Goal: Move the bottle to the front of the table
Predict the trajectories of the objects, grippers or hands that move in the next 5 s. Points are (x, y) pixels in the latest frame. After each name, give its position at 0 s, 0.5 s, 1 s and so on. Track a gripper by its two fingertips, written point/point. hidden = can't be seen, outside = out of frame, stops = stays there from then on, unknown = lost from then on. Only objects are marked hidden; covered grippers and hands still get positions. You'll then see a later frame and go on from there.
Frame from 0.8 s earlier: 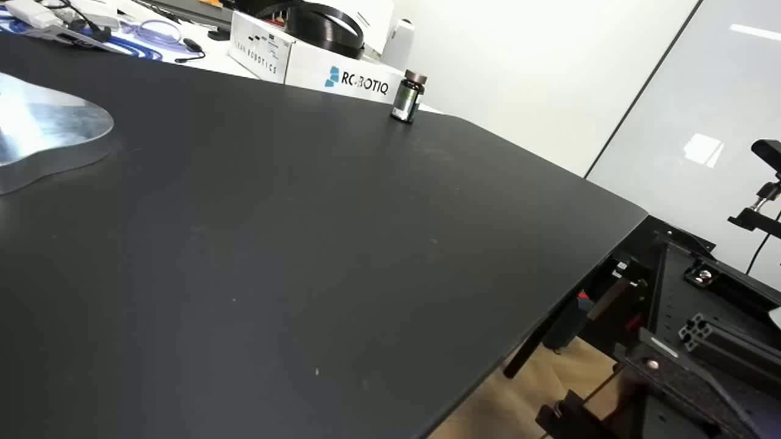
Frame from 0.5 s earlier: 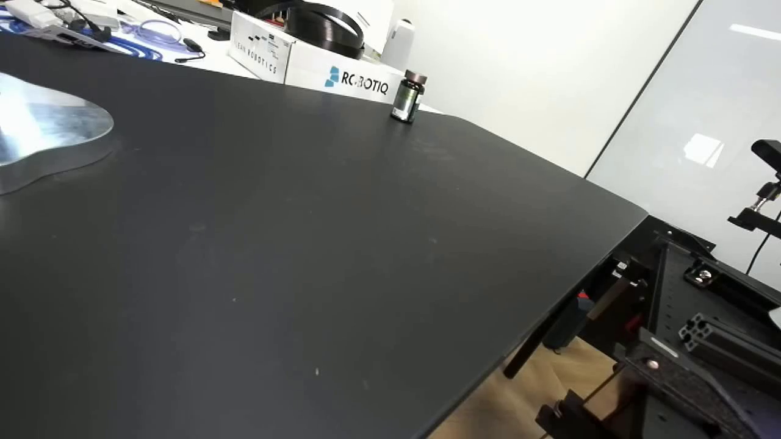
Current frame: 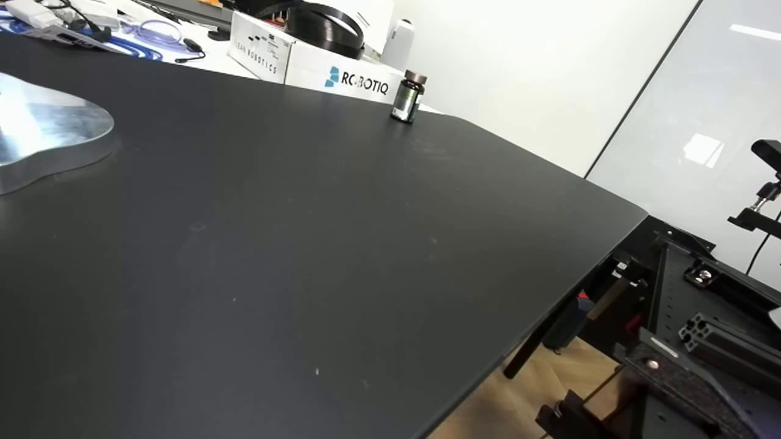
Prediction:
gripper: outside outside outside outside outside (458, 32)/(434, 23) (459, 32)/(434, 23) (442, 47)/(418, 39) (433, 69)/(409, 62) (428, 80)/(405, 73) (419, 82)/(404, 78)

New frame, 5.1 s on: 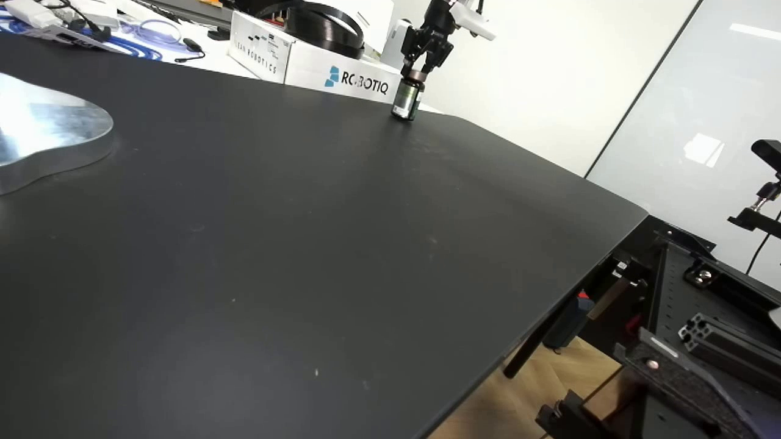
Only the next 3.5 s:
small dark bottle with copper cap: (409, 95) (452, 79) (495, 63) (546, 77) (567, 90) (564, 110) (568, 133) (569, 150)
gripper: (419, 81)/(404, 77) (439, 47)/(425, 41) (501, 42)/(488, 38) (577, 68)/(564, 66) (578, 68)/(565, 66) (579, 98)/(565, 92) (582, 120)/(569, 112) (585, 138)/(570, 132)

